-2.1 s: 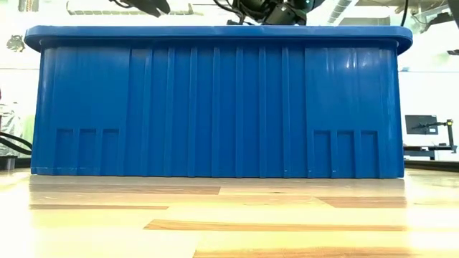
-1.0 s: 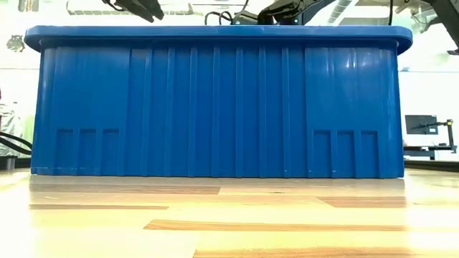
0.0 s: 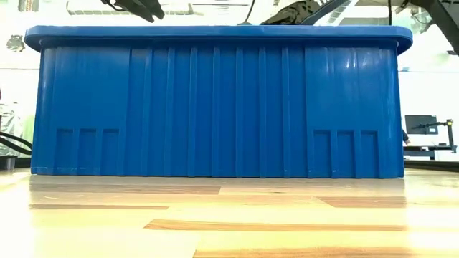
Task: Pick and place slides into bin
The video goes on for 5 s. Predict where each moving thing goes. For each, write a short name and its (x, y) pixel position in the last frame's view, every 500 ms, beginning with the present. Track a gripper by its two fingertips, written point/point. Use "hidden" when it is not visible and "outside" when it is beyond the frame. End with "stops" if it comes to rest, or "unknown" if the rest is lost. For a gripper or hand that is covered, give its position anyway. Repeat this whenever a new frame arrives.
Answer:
left gripper: (153, 21)/(163, 19) (152, 22)/(161, 19) (151, 23)/(161, 20) (151, 23)/(161, 20) (152, 22)/(162, 19) (158, 16)/(168, 11) outside outside outside outside outside
right gripper: (219, 125)/(233, 127) (221, 131)/(234, 133) (223, 128)/(232, 129) (224, 111)/(229, 112) (233, 66)/(239, 68) (248, 39)/(253, 40) outside outside outside outside outside

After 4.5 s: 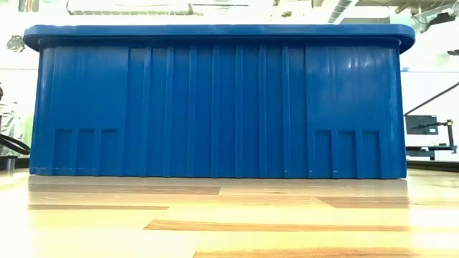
left gripper: outside outside outside (76, 13)/(83, 10) (76, 19)/(83, 15) (77, 20)/(84, 17) (77, 21)/(84, 18) (73, 19)/(79, 16) (68, 16)/(75, 15) (77, 18)/(79, 12) (89, 21)/(85, 10)
right gripper: outside outside (394, 8)/(401, 8) (406, 18)/(413, 18) (409, 29)/(415, 29) (415, 33)/(421, 33) (422, 32)/(429, 33) (424, 31)/(430, 31) stops

